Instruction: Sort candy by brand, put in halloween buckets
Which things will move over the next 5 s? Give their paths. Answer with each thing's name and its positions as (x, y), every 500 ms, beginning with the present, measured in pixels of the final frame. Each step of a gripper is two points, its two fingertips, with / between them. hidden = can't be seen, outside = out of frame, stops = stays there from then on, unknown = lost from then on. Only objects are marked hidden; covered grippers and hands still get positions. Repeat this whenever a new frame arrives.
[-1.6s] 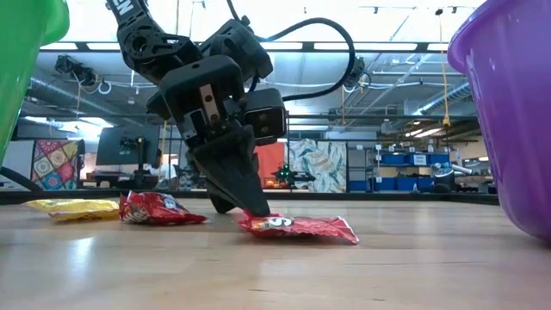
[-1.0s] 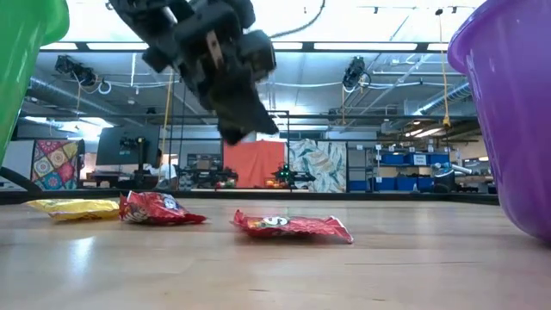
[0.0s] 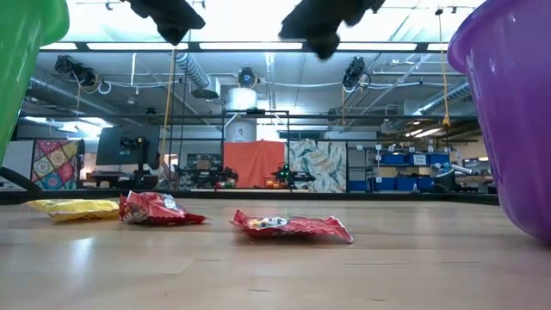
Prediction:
red Skittles packet: (293, 226) (293, 226) (293, 226) (292, 226) (291, 226) (285, 223) (269, 217) (254, 211) (264, 133) (286, 48) (332, 15)
robot's left gripper: (203, 28)/(202, 26) (204, 36)/(203, 35) (201, 40)/(200, 38) (189, 53)/(188, 51) (190, 52)/(188, 51) (189, 52)/(188, 50) (189, 52)/(188, 51) (187, 54)/(186, 53) (186, 54)/(186, 53) (194, 48)/(193, 47) (238, 36)/(238, 35)
robot's right gripper: (281, 26)/(278, 37) (274, 145)/(273, 151) (278, 157)/(277, 168) (272, 134)/(271, 169) (278, 159)/(280, 185) (275, 215)/(280, 232) (274, 241)/(278, 244) (263, 236)/(263, 236) (251, 149)/(251, 149) (292, 49)/(292, 49) (334, 12)/(334, 12)

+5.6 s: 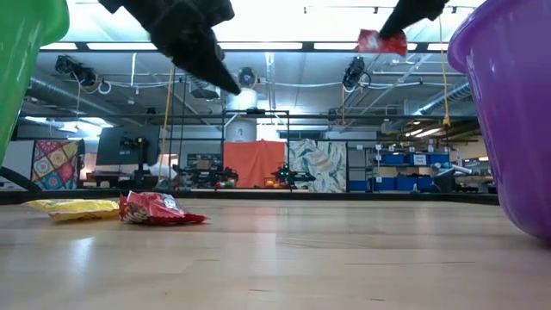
red Skittles packet: (382, 42) (386, 49) (366, 2) hidden hidden hidden hidden hidden hidden hidden hidden
robot's left gripper: (240, 92)/(240, 92) (213, 98)/(212, 97) (213, 95)/(212, 95) (208, 112)/(207, 113) (200, 54)/(200, 54) (198, 50)/(198, 50) (192, 57)/(191, 57) (162, 74)/(161, 74) (103, 118)/(102, 117) (74, 153)/(73, 152) (90, 184)/(82, 171)
robot's right gripper: (379, 37)/(379, 37) (384, 42)/(384, 42) (361, 4)/(361, 4) outside outside outside outside outside outside outside outside

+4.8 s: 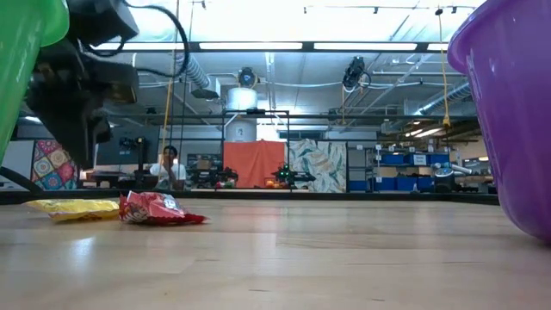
yellow candy packet: (76, 209) (76, 209) (100, 210) (127, 208) (162, 192) (207, 153) hidden hidden hidden hidden hidden
red Skittles packet: (160, 209) (160, 209) (171, 210) (172, 211) (177, 212) (189, 215) stops
robot's left gripper: (87, 169)/(81, 162) (98, 196)/(91, 166) (121, 223)/(120, 199) (147, 227)/(149, 221) (169, 212)/(169, 212) (253, 100)/(253, 100) outside outside outside outside outside

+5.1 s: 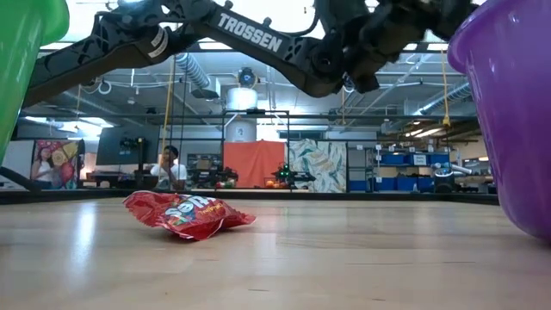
robot's left gripper: outside outside outside outside outside (441, 7)/(442, 5) (341, 31)/(341, 29) outside outside outside outside

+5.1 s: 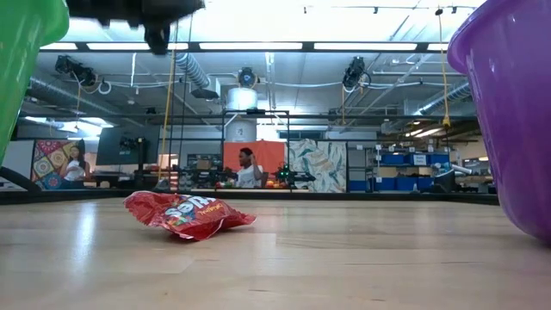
red Skittles packet: (189, 215) (189, 215) (189, 215) (189, 215) (189, 215) (189, 215) (189, 215) (189, 215) (189, 215) (195, 210) (193, 54)
robot's left gripper: (203, 4)/(203, 1) (193, 9)/(191, 6) (207, 45)/(206, 43) (212, 11)/(211, 8) outside outside outside outside outside outside outside
robot's right gripper: outside outside outside (270, 7)/(272, 20) (215, 111)/(220, 123) (190, 167)/(194, 188) (205, 184)/(210, 207) (212, 204)/(219, 225) (203, 199)/(211, 228) (207, 214)/(208, 216) (197, 51)/(197, 54)

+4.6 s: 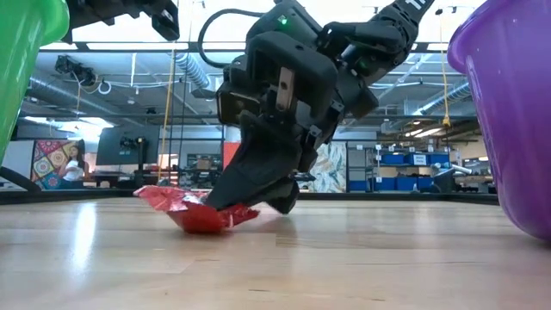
red Skittles packet: (196, 209) (192, 15) (189, 0) hidden hidden hidden hidden hidden hidden hidden hidden
robot's left gripper: outside outside outside outside outside outside outside outside outside outside (131, 53)/(129, 51)
robot's right gripper: (208, 205)/(209, 209) (196, 23)/(196, 26) outside outside outside outside outside outside outside outside/(461, 3) (503, 2)/(473, 23)

